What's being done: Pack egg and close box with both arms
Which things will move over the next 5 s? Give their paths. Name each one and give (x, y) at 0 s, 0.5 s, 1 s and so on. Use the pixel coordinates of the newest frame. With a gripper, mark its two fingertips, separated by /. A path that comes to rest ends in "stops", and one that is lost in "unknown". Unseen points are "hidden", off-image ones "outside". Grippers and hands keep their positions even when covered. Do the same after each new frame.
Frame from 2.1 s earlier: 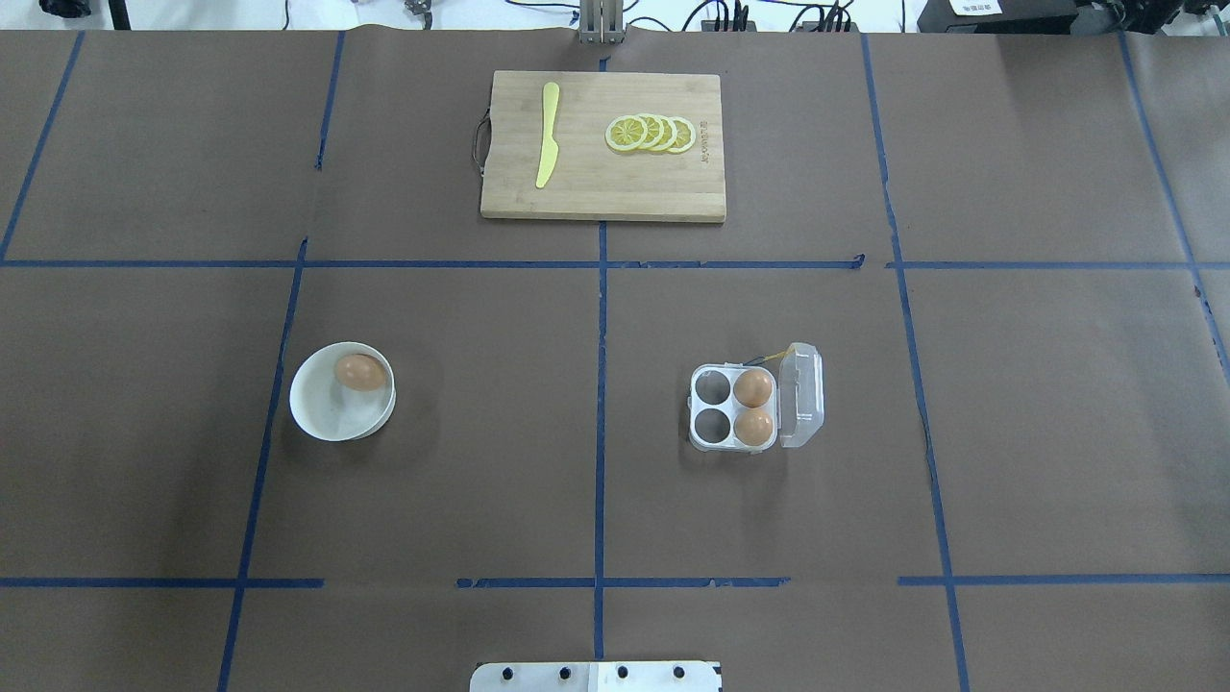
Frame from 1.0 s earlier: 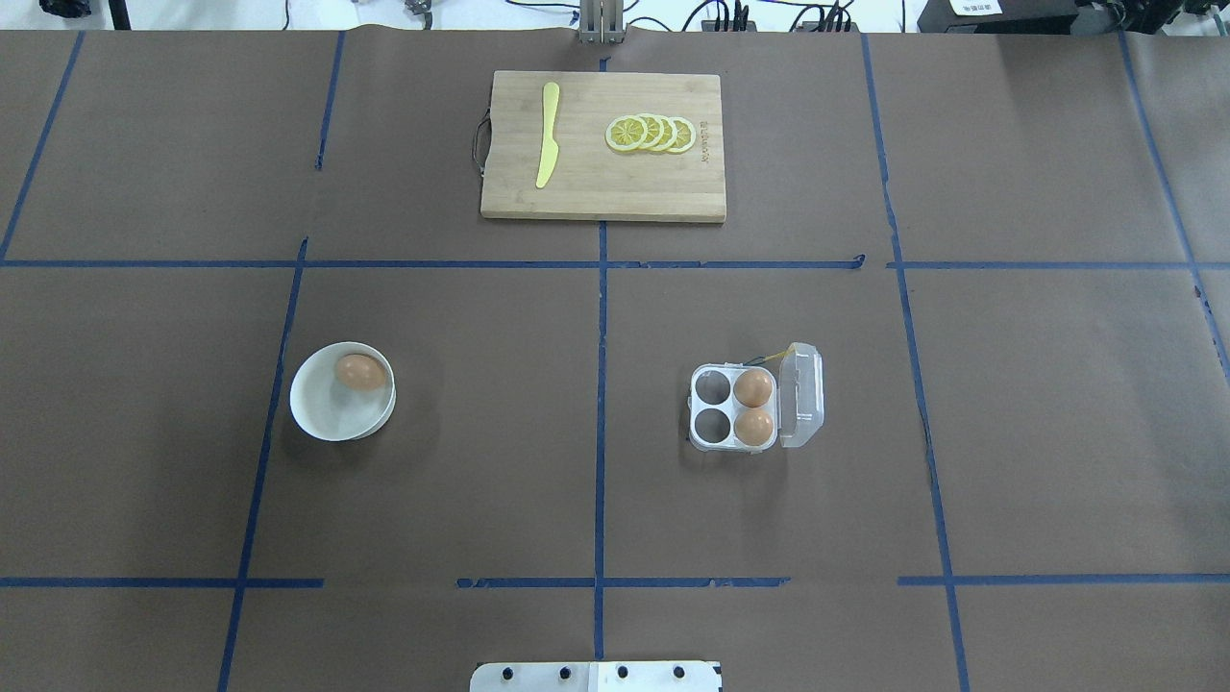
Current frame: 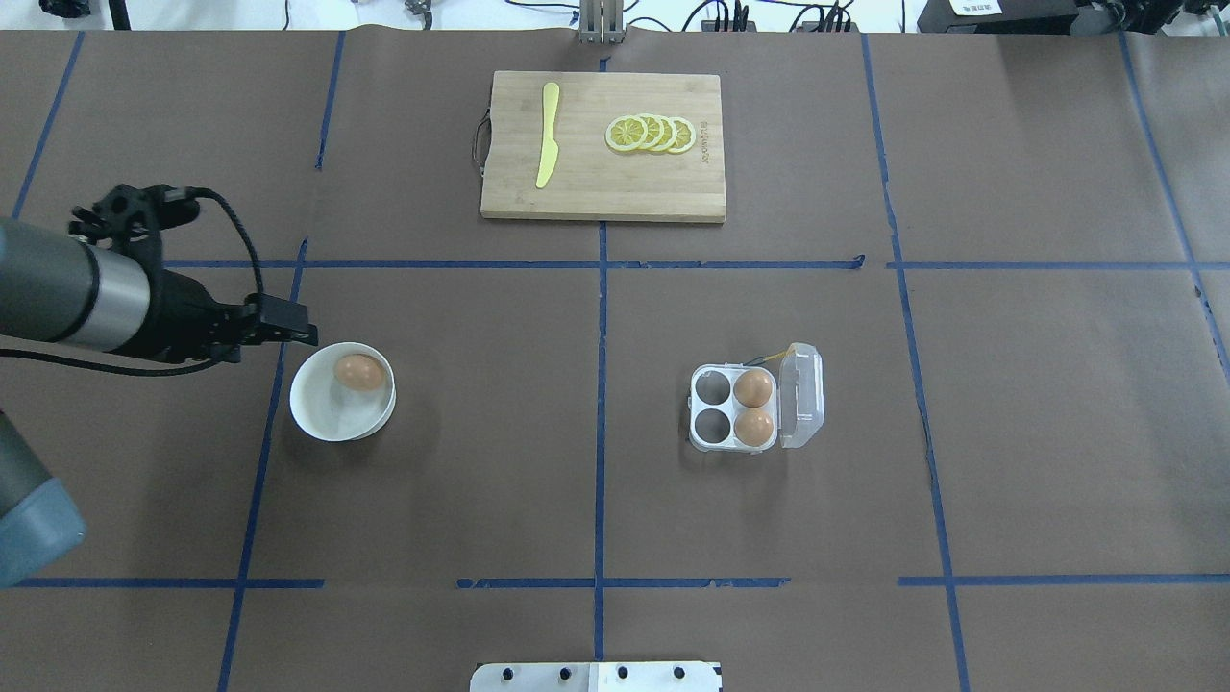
brown egg: (359, 371) (359, 371) (359, 371) (359, 371) (359, 371) (361, 366) (362, 361) (363, 356) (353, 351) (341, 348) hidden
robot's left gripper: (274, 354)/(342, 340) (313, 370)/(372, 360) (322, 393)/(381, 385) (325, 400)/(383, 393) (318, 395)/(376, 388) (324, 382)/(383, 376) (330, 374)/(388, 368) (335, 372)/(383, 367) (325, 361)/(374, 356) (324, 355)/(377, 349) (498, 336)/(547, 321)

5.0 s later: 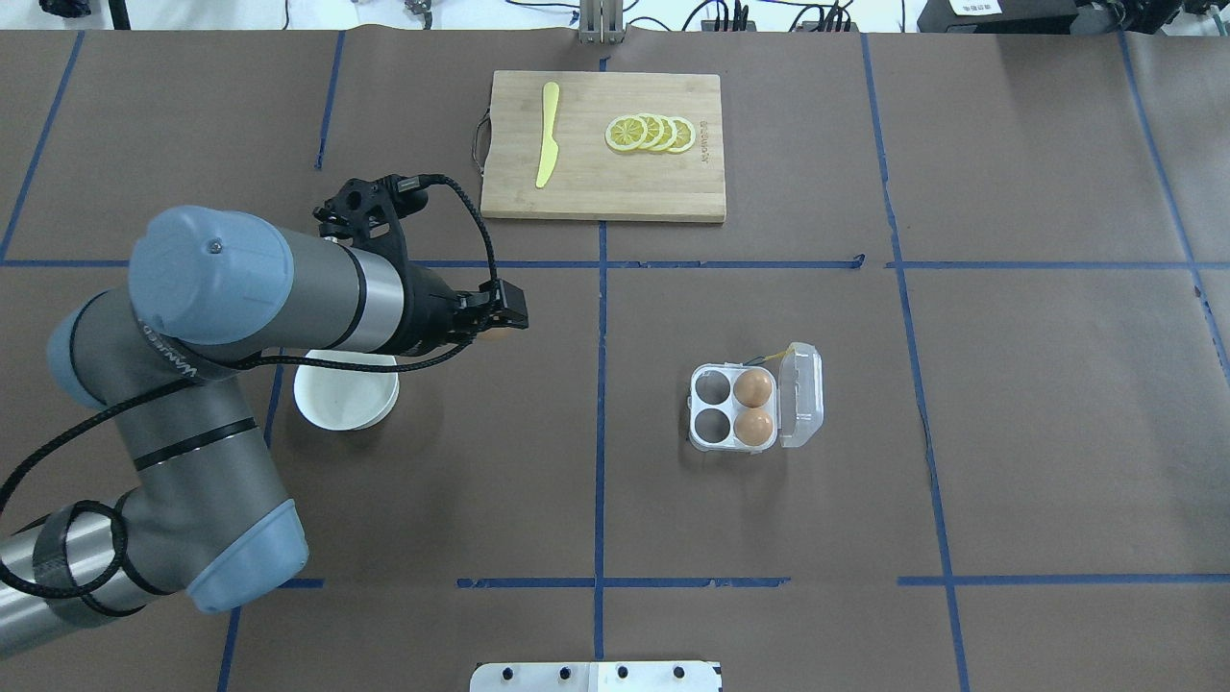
brown egg: hidden (654, 360) (718, 374) (721, 383) stops
robot's left gripper: (480, 334)/(529, 320) (646, 374)/(692, 356) (707, 387)/(752, 371) (703, 395)/(754, 377) (681, 375)/(749, 349) (584, 319)/(653, 293) (429, 227)/(504, 208) (270, 135)/(351, 129) (179, 123)/(261, 129) (107, 126)/(187, 140) (16, 134)/(96, 152)
robot's right gripper: outside outside outside outside outside outside (1009, 309)/(1060, 325) (892, 391)/(893, 391) (750, 421)/(750, 421) (639, 404)/(639, 404) (690, 315)/(738, 325)

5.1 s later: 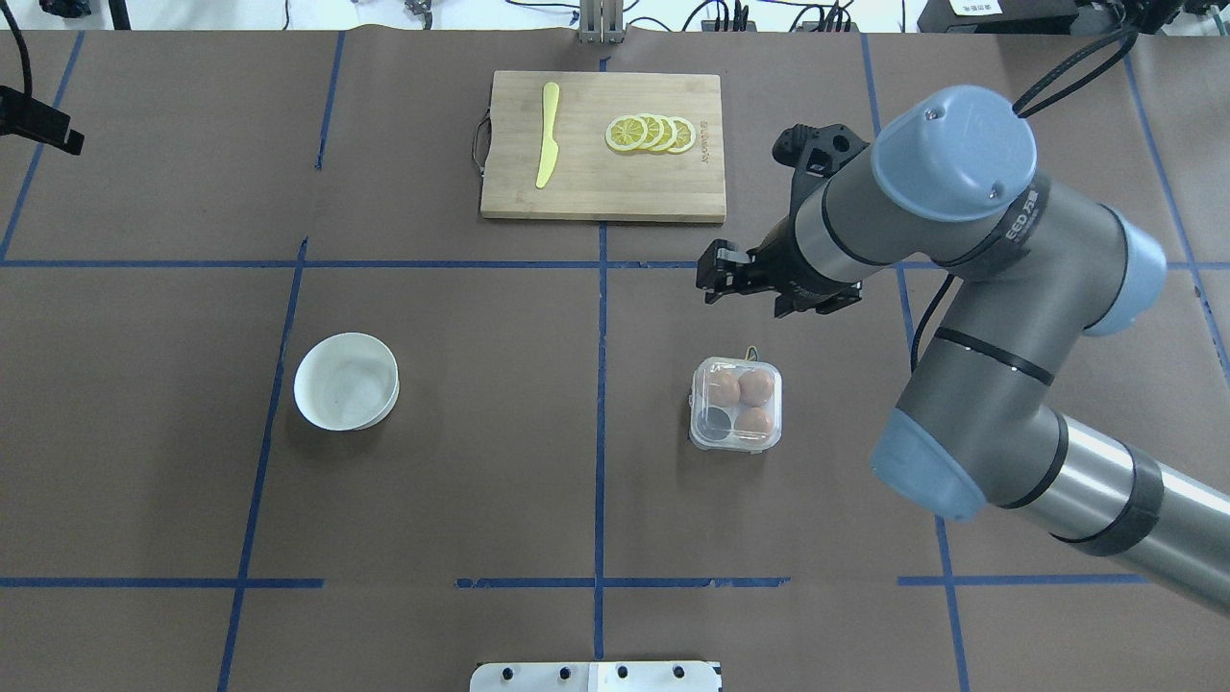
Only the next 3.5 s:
robot's left gripper: outside/(76, 146) outside outside outside outside outside stops
robot's right gripper: (714, 297)/(773, 309) (950, 210)/(1032, 213) (1228, 223)/outside outside outside outside stops

